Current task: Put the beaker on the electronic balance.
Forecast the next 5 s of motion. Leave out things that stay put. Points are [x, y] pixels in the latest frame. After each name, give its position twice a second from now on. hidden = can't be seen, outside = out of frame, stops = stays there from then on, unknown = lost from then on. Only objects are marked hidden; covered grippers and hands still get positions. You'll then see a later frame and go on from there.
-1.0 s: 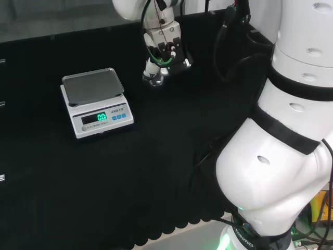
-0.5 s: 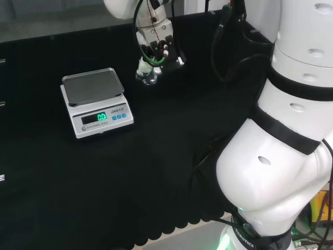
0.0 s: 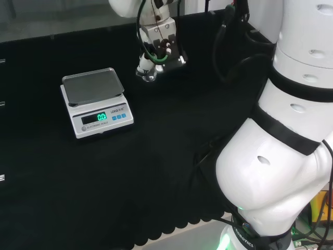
clear glass beaker: [149, 70] [138, 63] [122, 61] [109, 65] [100, 68] [97, 71] [95, 74] [93, 76] stops
robot's hand: [141, 65] [130, 57] [114, 54] [100, 60] [91, 63] [84, 65] [80, 68] [82, 74] [83, 75] [84, 74] [82, 72]

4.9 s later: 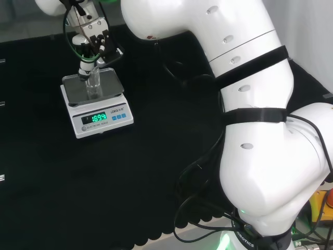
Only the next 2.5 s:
robot's hand: [81, 71] [80, 72] [76, 74] [71, 68] [73, 60] [87, 54]

